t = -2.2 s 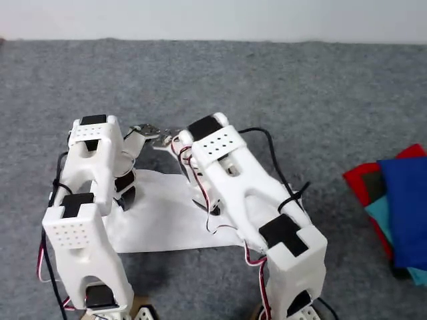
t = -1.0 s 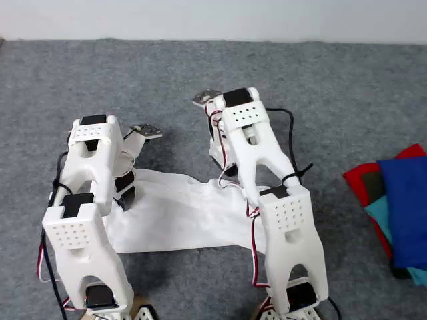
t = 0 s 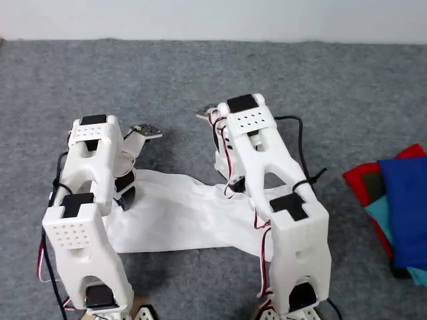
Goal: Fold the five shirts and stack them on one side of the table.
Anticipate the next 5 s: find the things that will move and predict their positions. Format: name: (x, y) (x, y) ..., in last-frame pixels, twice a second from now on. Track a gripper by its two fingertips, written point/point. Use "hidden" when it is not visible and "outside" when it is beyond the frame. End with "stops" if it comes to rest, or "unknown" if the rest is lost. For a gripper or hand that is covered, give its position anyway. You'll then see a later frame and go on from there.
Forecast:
left gripper: (122, 210)/(125, 211) (122, 210)/(125, 211) (122, 210)/(125, 211) (122, 210)/(125, 211) (122, 211)/(125, 212) (122, 211)/(125, 212) (114, 215)/(123, 216) (94, 225)/(116, 226) (76, 233)/(108, 234) (63, 229)/(96, 228) (56, 225)/(86, 223)
right gripper: (237, 194)/(242, 192) (234, 218)/(239, 216) (234, 222)/(239, 220) (233, 201)/(238, 199) (226, 207)/(231, 205) (223, 223)/(227, 221) (228, 204)/(232, 202) (236, 191)/(241, 189) (246, 181)/(251, 179) (260, 186)/(264, 185) (271, 191)/(275, 189)

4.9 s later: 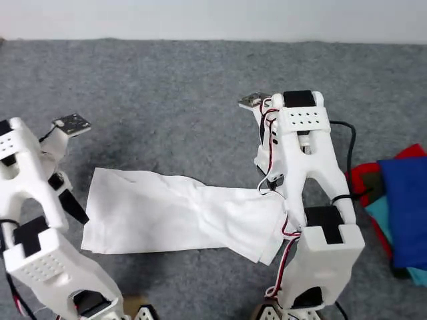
white shirt: (194, 216) (191, 214) (187, 213) (190, 210) (207, 211) (220, 212) (228, 212) (236, 212) (240, 212) stops
left gripper: (53, 226)/(86, 224) (66, 219)/(87, 218) (79, 212)/(89, 212) (99, 200)/(102, 201) (148, 196)/(152, 196) (186, 190)/(191, 192) (205, 183)/(214, 187) (224, 176)/(236, 182) (167, 158)/(181, 160) (101, 211)/(131, 213) (97, 211)/(128, 214)
right gripper: (271, 191)/(275, 189) (271, 191)/(275, 189) (271, 191)/(275, 189) (280, 191)/(284, 190) (323, 191)/(328, 191) (349, 195)/(355, 196) (349, 205)/(356, 206) (349, 214)/(356, 215) (312, 199)/(332, 197) (256, 211)/(283, 203) (252, 205)/(281, 197)

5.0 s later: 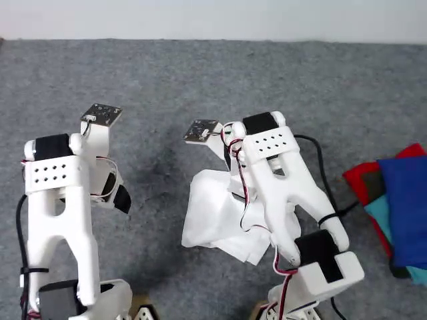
white shirt: (240, 212) (243, 215) (246, 217) (248, 220) (244, 229) (243, 232) (242, 228) (240, 222) (253, 214) (326, 199) (398, 185)
left gripper: (97, 211)/(128, 214) (97, 211)/(128, 214) (97, 211)/(128, 214) (97, 211)/(128, 215) (97, 211)/(128, 215) (97, 211)/(128, 215) (98, 214)/(129, 218) (99, 219)/(129, 223) (99, 223)/(130, 227) stops
right gripper: (252, 205)/(281, 197) (264, 221)/(285, 215) (276, 236)/(289, 232) (288, 251)/(293, 249) (294, 244)/(308, 241) (279, 241)/(303, 233) (265, 233)/(287, 225) (260, 222)/(273, 218) (257, 213)/(262, 211) outside outside

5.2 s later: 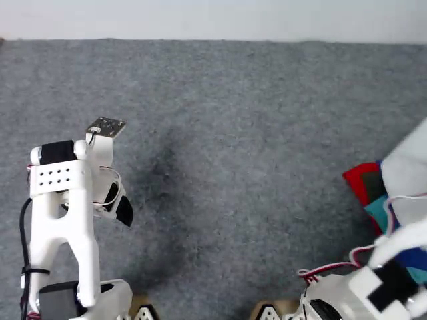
white shirt: (426, 179) (426, 202) (426, 207) (426, 213) stops
left gripper: (99, 223)/(130, 227) (99, 223)/(130, 227) (99, 223)/(130, 227) (99, 223)/(130, 227) (97, 195)/(112, 195) (85, 192)/(93, 193) (85, 235)/(92, 237) (85, 257)/(90, 258) (89, 262)/(94, 263) (95, 259)/(100, 261) (97, 260)/(102, 261)
right gripper: outside outside outside outside (339, 138)/(367, 141) (281, 195)/(303, 187) (281, 247)/(293, 243) (281, 271)/(288, 268) (279, 275)/(284, 272) stops

